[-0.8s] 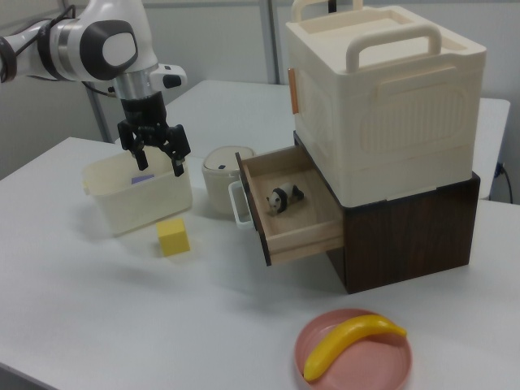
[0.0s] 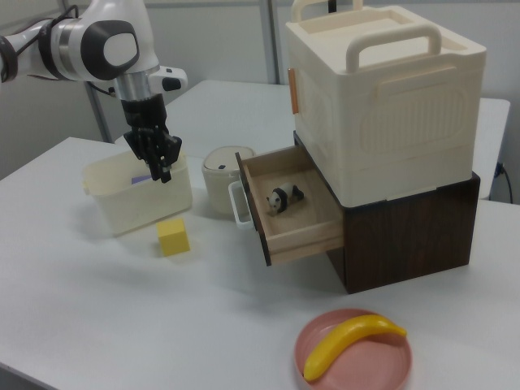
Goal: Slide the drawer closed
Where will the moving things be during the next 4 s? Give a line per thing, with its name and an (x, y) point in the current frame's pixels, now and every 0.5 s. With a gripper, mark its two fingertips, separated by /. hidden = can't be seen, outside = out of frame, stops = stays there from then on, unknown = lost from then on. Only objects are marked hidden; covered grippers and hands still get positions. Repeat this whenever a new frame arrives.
wooden drawer with white handle: (296, 203) (296, 203) (299, 202) (315, 199) (331, 195) (345, 192) (356, 190) (362, 188) (362, 188)
toy panda: (284, 197) (284, 197) (288, 197) (303, 194) (319, 190) (327, 188) hidden hidden hidden
black robot gripper: (156, 179)/(166, 181) (176, 186)/(183, 188) (198, 192)/(202, 194) (226, 196)/(230, 199) (254, 201)/(258, 204) (275, 202)/(279, 206) (287, 200)/(291, 203) (267, 192)/(274, 197) (208, 176)/(225, 185)

